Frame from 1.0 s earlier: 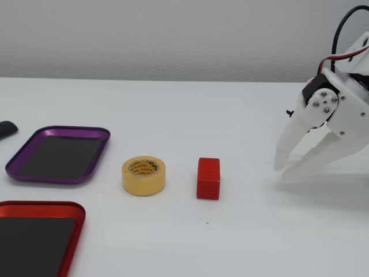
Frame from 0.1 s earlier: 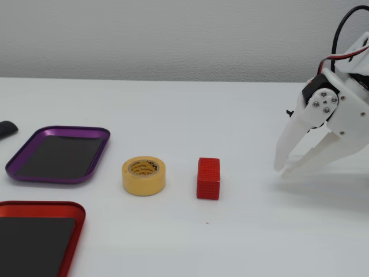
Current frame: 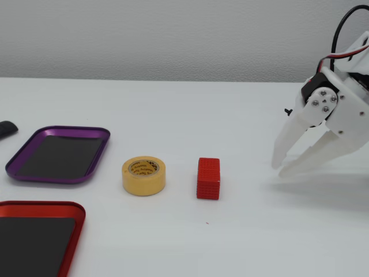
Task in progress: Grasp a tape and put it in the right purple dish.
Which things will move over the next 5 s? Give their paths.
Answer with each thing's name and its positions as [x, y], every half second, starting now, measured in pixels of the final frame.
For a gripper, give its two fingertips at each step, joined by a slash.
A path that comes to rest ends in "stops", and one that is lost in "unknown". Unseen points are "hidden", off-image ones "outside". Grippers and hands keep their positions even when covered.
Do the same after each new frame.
yellow tape roll: [144, 175] [144, 175] [144, 175] [144, 175] [144, 175] [144, 175] [144, 175] [142, 162] [139, 129] [96, 82] [63, 87]
red rectangular block: [209, 178] [209, 178] [209, 178] [209, 178] [209, 178] [209, 178] [209, 178] [211, 178] [215, 179] stops
white robot gripper: [274, 167]/[280, 175] [257, 106]/[266, 118] [179, 95]/[213, 105] [166, 129]/[202, 136] [154, 164]/[191, 167] [149, 171]/[186, 174] [150, 165]/[185, 169] [149, 157]/[178, 165] [147, 128]/[165, 141] [105, 84]/[115, 103] [71, 91]/[81, 108]

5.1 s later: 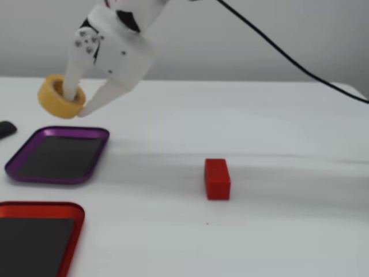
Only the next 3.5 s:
yellow tape roll: [62, 96] [62, 145] [57, 147] stops
white robot gripper: [69, 100]/[80, 115] [80, 123]/[95, 131] [85, 54]/[109, 70] outside [275, 62]/[300, 77] [275, 157]/[294, 168] [286, 176]/[297, 184] [289, 179]/[297, 188]

